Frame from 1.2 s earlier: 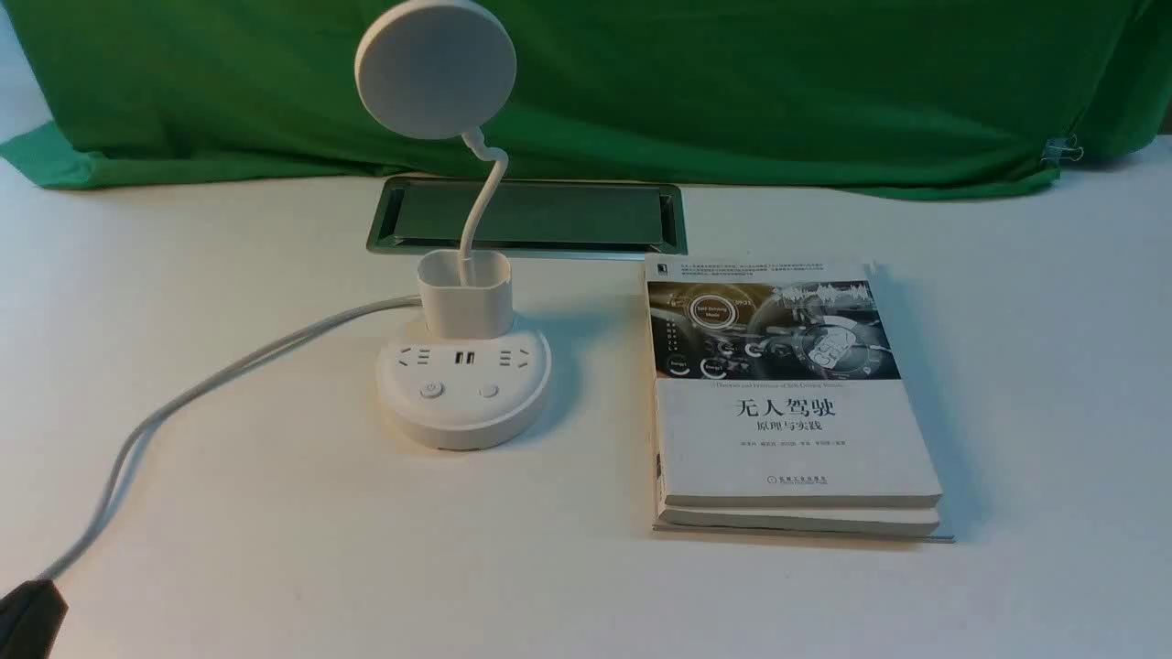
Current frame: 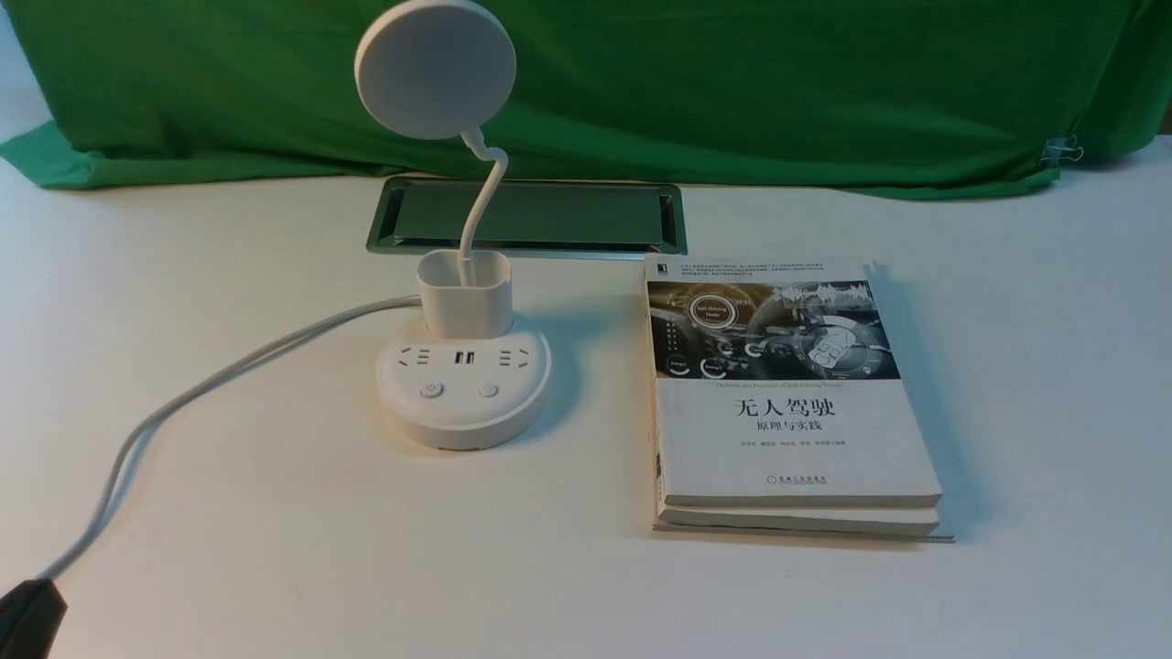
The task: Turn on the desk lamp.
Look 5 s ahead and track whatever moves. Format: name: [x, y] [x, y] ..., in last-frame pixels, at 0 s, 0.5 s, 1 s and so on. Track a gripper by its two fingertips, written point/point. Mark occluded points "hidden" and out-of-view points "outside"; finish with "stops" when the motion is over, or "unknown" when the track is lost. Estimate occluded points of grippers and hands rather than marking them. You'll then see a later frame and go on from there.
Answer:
robot's left gripper: [16, 593]/[16, 593] outside outside outside [379, 487]/[379, 487] [476, 365]/[477, 365] [487, 365]/[487, 365] [489, 381]/[489, 381] [487, 398]/[488, 398] [477, 381]/[477, 382] [429, 419]/[429, 419]

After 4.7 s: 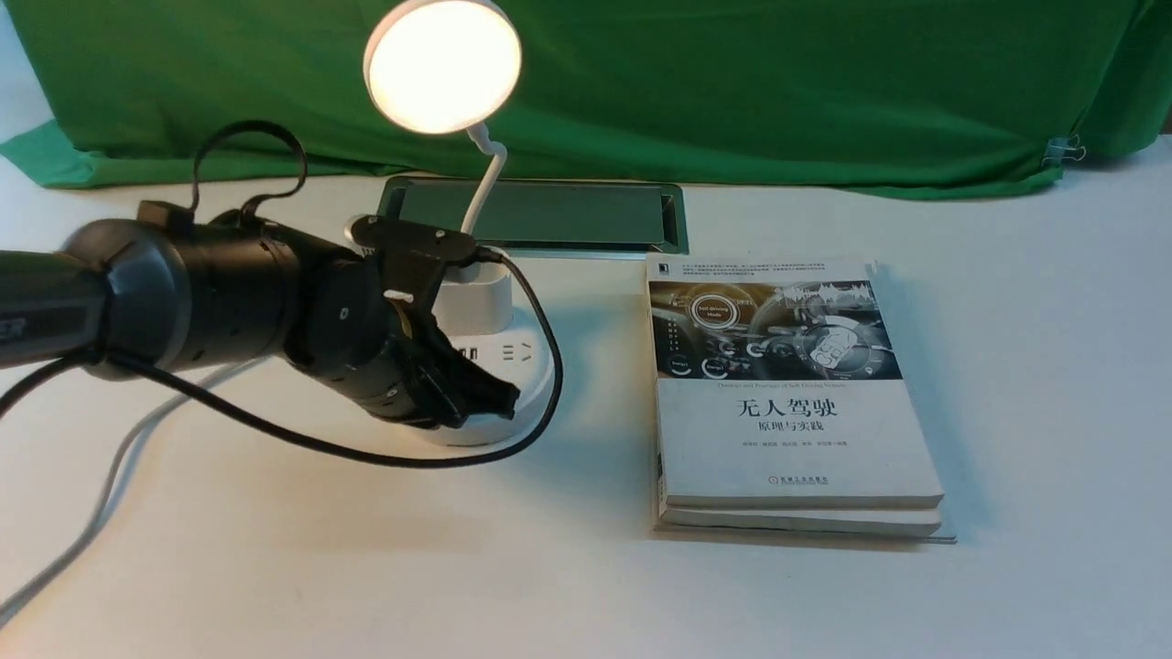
robot's left gripper: [450, 403]/[451, 403] [407, 471]/[408, 471] [233, 389]/[237, 391] [201, 527]/[204, 529] outside [24, 569]/[29, 569] [41, 598]/[45, 599] stops

